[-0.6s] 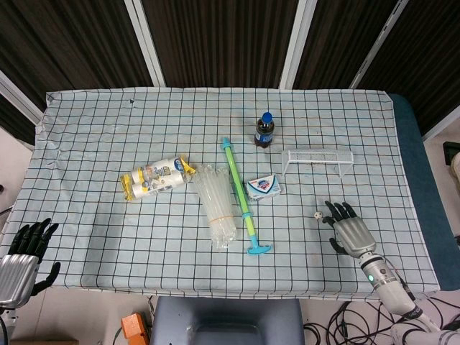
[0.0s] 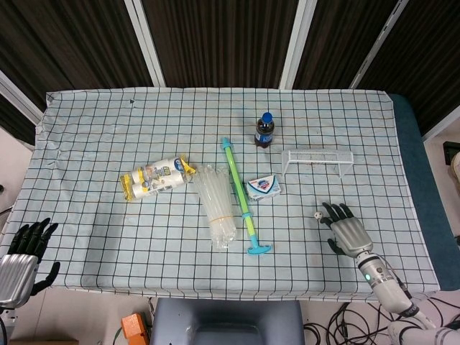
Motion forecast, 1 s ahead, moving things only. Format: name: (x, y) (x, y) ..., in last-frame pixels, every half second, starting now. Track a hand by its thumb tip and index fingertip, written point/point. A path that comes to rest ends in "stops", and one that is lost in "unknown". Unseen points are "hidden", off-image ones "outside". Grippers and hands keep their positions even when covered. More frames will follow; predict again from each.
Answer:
small toy soccer ball: (318, 216) (295, 174) hidden
right robot hand: (329, 240)/(321, 221) (333, 213)/(329, 180) (363, 225)/(365, 190)

